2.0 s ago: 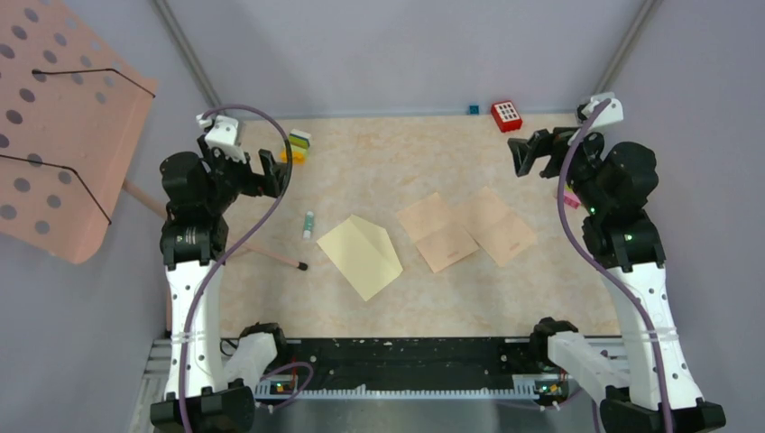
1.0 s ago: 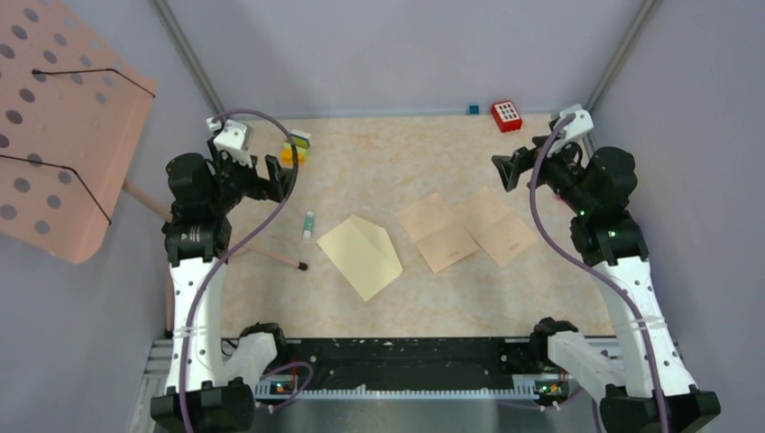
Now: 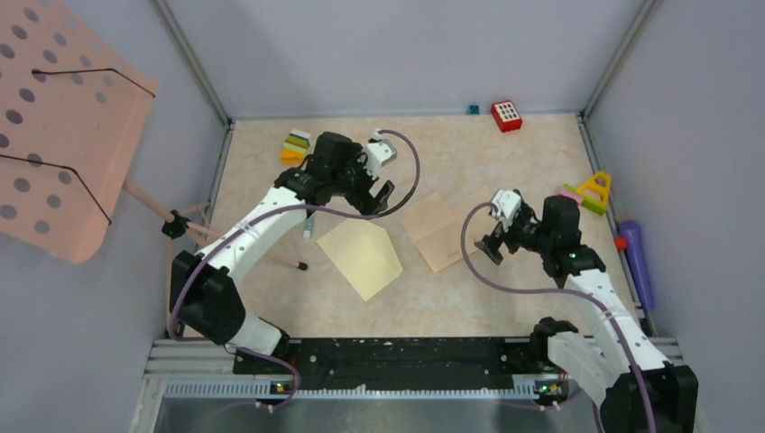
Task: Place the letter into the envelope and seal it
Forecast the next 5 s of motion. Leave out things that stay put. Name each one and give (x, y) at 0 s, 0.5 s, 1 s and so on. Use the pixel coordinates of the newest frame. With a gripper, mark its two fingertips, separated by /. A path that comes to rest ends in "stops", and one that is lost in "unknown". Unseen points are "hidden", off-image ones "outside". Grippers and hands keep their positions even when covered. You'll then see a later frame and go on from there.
tan letter sheet with cream back: (436, 232) (436, 232) (436, 232) (436, 232) (436, 232) (435, 231) (430, 224) (427, 225) (437, 193) (437, 172) (433, 175)
robot's left gripper: (365, 180)/(386, 206) (367, 185)/(387, 210) (366, 185)/(386, 210) (365, 183)/(386, 208) (363, 181)/(384, 206) (363, 180)/(384, 205) (363, 180)/(384, 205) (364, 181)/(385, 207) (364, 157)/(385, 187) (371, 160)/(393, 188) (384, 166)/(404, 185)
robot's right gripper: (475, 242)/(495, 212) (482, 262)/(484, 228) (473, 262)/(467, 235) (470, 258)/(464, 234) (469, 253)/(463, 232) (465, 251)/(463, 244) (459, 222)/(459, 221) (457, 216)/(457, 215) (463, 187)/(463, 186) (457, 180)/(457, 179) (450, 187)/(450, 186)

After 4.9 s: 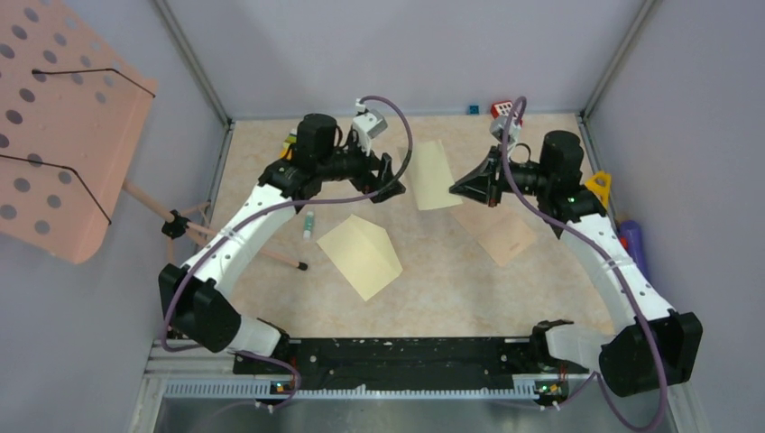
robot's left gripper: (384, 166)/(404, 187) (398, 173)/(411, 186) (410, 180)/(417, 188) (416, 181)/(417, 187) (417, 186)/(420, 189) (429, 190)/(426, 194) (426, 189)/(424, 194) (421, 185)/(418, 191) (418, 183)/(416, 187) (414, 180)/(414, 181) (411, 179)/(411, 179)

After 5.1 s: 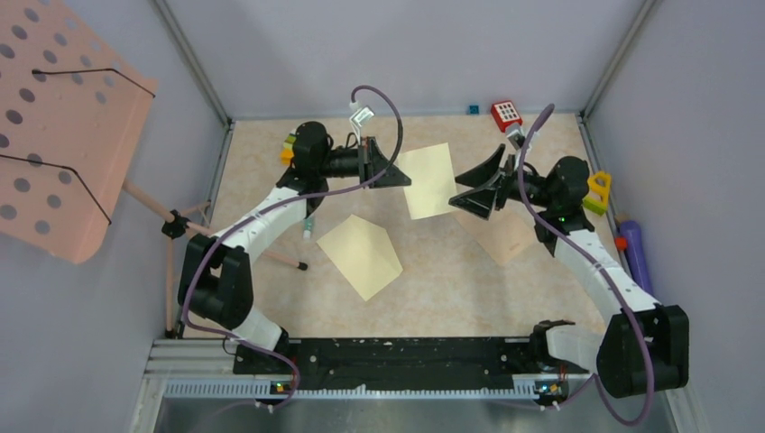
tan letter sheet with cream back: (428, 182) (428, 191) (430, 196) (431, 203) (432, 204) (433, 200) (434, 197) (436, 195) (434, 184) (432, 190) (434, 197)
robot's left gripper: (411, 180)/(411, 180) (410, 186)/(410, 187) (412, 191)/(412, 192) (412, 190)/(413, 194) (411, 192)/(411, 201) (412, 195)/(411, 201) (415, 202)/(414, 205) (416, 203)/(416, 203) (413, 192)/(413, 192) (412, 194)/(413, 195) (411, 176)/(411, 176)
robot's right gripper: (450, 198)/(455, 178) (450, 194)/(455, 172) (443, 203)/(444, 182) (442, 194)/(442, 194) (446, 189)/(446, 189) (445, 185)/(445, 185) (445, 182)/(445, 182) (448, 184)/(444, 182) (446, 193)/(443, 184) (439, 194)/(439, 193) (441, 202)/(441, 201)

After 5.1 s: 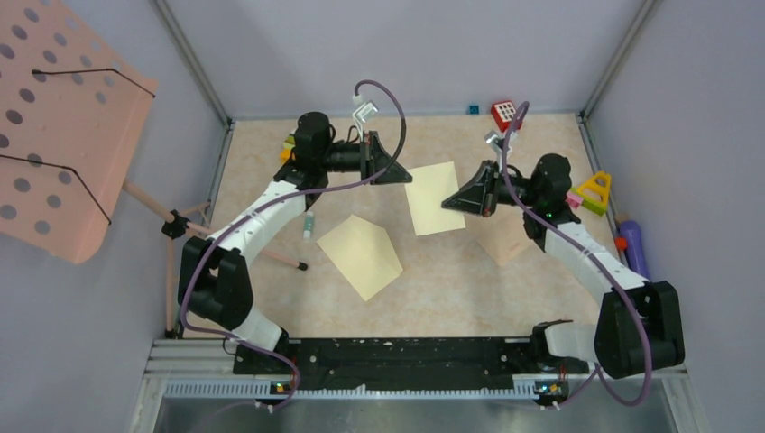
tan letter sheet with cream back: (435, 199) (434, 202) (436, 192) (443, 182) (459, 176) (482, 170) (507, 170) (533, 175) (559, 180) (557, 182) (521, 187)
tan paper sheet: (496, 226) (496, 226) (496, 226) (496, 226) (496, 226) (496, 226) (496, 226) (496, 226) (496, 226) (487, 219) (466, 208)
robot's left gripper: (411, 176)/(411, 176) (412, 180)/(412, 180) (416, 192)/(419, 198) (428, 209)/(428, 211) (428, 208)/(428, 208) (417, 190)/(427, 202) (428, 179)/(445, 184) (471, 199)/(488, 203) (472, 210)/(490, 213) (462, 204)/(486, 205) (429, 200)/(457, 194)
robot's right gripper: (441, 203)/(441, 202) (442, 200)/(442, 200) (450, 184)/(450, 183) (456, 179)/(456, 178) (457, 179)/(457, 178) (469, 172)/(469, 172) (527, 185)/(527, 186) (564, 186)/(564, 187) (564, 185)/(564, 185) (560, 186)/(561, 187) (523, 187)/(524, 188)

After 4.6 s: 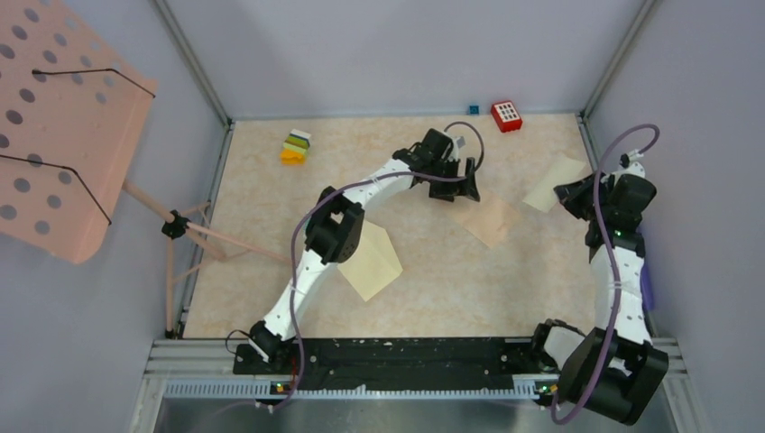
tan letter sheet with cream back: (555, 183) (509, 188) (501, 192) (493, 196) (486, 201) (478, 205) (472, 208) (469, 208) (472, 209) (485, 211) (492, 212)
tan paper sheet: (483, 215) (460, 206) (455, 204) (450, 202) (445, 200) (440, 198) (437, 196) (439, 194) (442, 195) (448, 197) (452, 198)
robot's left gripper: (452, 200)/(477, 199) (431, 202)/(460, 197) (409, 172)/(435, 164) (408, 192)/(433, 185) (409, 192)/(433, 185) (409, 193)/(433, 186) (412, 193)/(435, 186) (419, 191)/(440, 184) (427, 191)/(445, 181) (434, 187)/(450, 175) (441, 186)/(456, 174)
robot's right gripper: (558, 187)/(558, 188) (512, 189)/(512, 190) (488, 192)/(488, 192) (474, 197)/(475, 197) (474, 201)/(480, 206) (487, 200)/(505, 207) (470, 196)/(487, 202) (462, 200)/(478, 204) (460, 196)/(475, 200) stops

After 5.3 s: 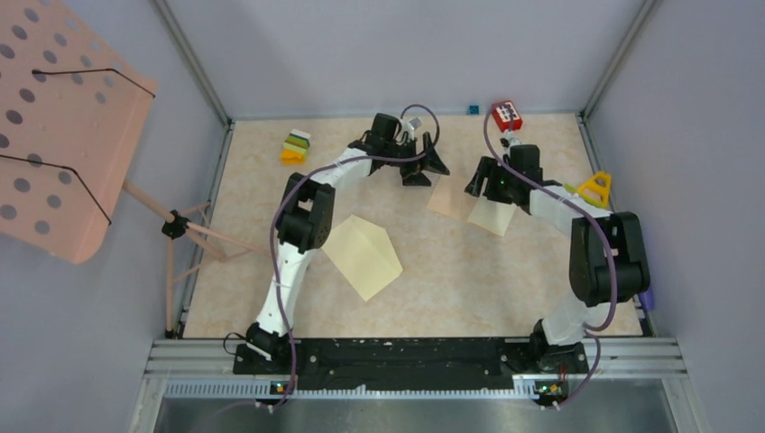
tan paper sheet: (453, 197) (453, 197) (451, 197) (452, 197) (451, 197) (451, 197) (453, 197) (465, 199) (477, 205) hidden hidden
robot's left gripper: (431, 183)/(448, 172) (423, 179)/(444, 171) (429, 187)/(450, 179) (440, 188)/(458, 178) (445, 188)/(461, 178) (440, 187)/(455, 176) (442, 185)/(457, 173) (455, 183)/(470, 171) (469, 189)/(484, 178) (470, 199)/(485, 188) (472, 204)/(489, 194)
robot's right gripper: (466, 190)/(486, 194) (468, 200)/(488, 204) (467, 204)/(487, 207) (466, 204)/(486, 206) (462, 204)/(481, 206) (504, 190)/(524, 196) (500, 213)/(517, 223) (493, 207)/(507, 217) (491, 204)/(504, 215) (506, 203)/(517, 217) (507, 201)/(517, 216)

